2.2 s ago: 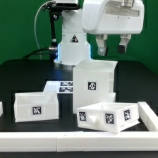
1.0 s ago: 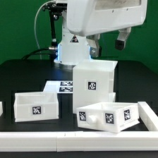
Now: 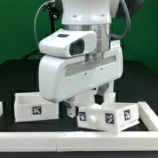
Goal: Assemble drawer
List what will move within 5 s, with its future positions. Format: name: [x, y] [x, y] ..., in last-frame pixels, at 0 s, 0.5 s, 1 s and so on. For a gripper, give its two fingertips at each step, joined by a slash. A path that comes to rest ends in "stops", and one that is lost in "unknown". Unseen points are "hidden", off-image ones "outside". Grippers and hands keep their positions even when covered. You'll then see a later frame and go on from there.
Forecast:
white drawer with knob: [108, 117] [105, 116] [99, 117] [91, 113] [79, 97] [65, 88] [51, 82] [40, 75] [28, 67] [27, 72] [25, 82]
gripper: [75, 114]/[97, 104] [68, 128]/[89, 116] [74, 125]/[83, 120] [73, 120]/[76, 118] [57, 90]/[58, 90] [47, 83]/[48, 82] [23, 72]/[24, 72] [22, 69]/[23, 69] [10, 60]/[12, 60] [11, 61]/[13, 61] [10, 75]/[12, 75]

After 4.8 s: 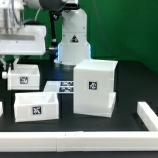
white drawer with knob: [23, 77] [27, 89] stops
gripper: [9, 67]/[10, 67] [13, 82]/[14, 82] [7, 83]/[21, 82] [4, 65]/[28, 63] [8, 66]/[32, 64] [16, 61]/[43, 59] [40, 45]/[67, 44] [73, 41]/[100, 42] [97, 50]/[120, 50] [107, 60]/[128, 59] [114, 74]/[130, 73]

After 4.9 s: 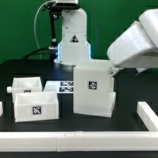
large white drawer housing: [95, 88] [95, 88] [95, 88] [95, 88] [95, 88] [94, 88] [94, 88] [94, 87] [97, 76] [106, 67] [110, 66]
gripper: [113, 73]/[130, 73] [108, 79]/[125, 77] [107, 85]/[123, 84] [102, 93]/[114, 82] [102, 97]/[112, 85] [92, 100]/[102, 87] [95, 96]/[99, 91] [96, 94]/[97, 93] [99, 69]/[100, 68] [99, 67]/[100, 66] [98, 56]/[99, 55]

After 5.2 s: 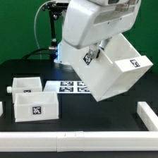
large white drawer housing: [109, 67] [99, 72] [101, 79] [103, 87] [102, 97] [102, 99] stops
gripper: [95, 57]/[96, 56] [78, 62]/[80, 62] [76, 73]/[79, 73] [78, 76]/[80, 75] [76, 84]/[78, 84] [66, 79]/[90, 76] [61, 81]/[91, 77] [59, 86]/[89, 84] [63, 86]/[94, 86] [62, 87]/[93, 88] [61, 102]/[92, 103]

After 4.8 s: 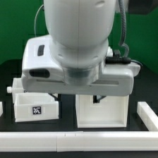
large white drawer housing: [102, 100] [100, 100] [98, 99] [97, 98] [97, 97] [97, 95] [97, 93] [100, 85] [99, 87] [112, 84] [117, 92]
gripper: [61, 95]/[92, 96] [58, 103]/[86, 105] [58, 99]/[86, 101] [57, 92]/[84, 95] [59, 92]/[82, 96] [69, 94]/[71, 94] [70, 93]/[72, 93] [76, 73]/[77, 73] [74, 77]/[76, 77] [86, 63]/[87, 63] [87, 68]/[89, 68]

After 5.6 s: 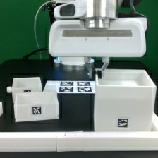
large white drawer housing: [124, 102] [124, 103] [125, 104] [125, 106] [114, 105] [113, 104] [107, 100] [105, 103] [111, 104] [122, 105] [131, 106]
gripper: [95, 77]/[96, 77] [96, 80]/[98, 80] [96, 81]/[98, 81] [97, 82]/[99, 82] [85, 81]/[87, 81] [83, 82]/[85, 82] [85, 81]/[86, 81] [94, 82]/[95, 82] [104, 86]/[103, 86] [114, 87]/[113, 87] [126, 89]/[126, 89]

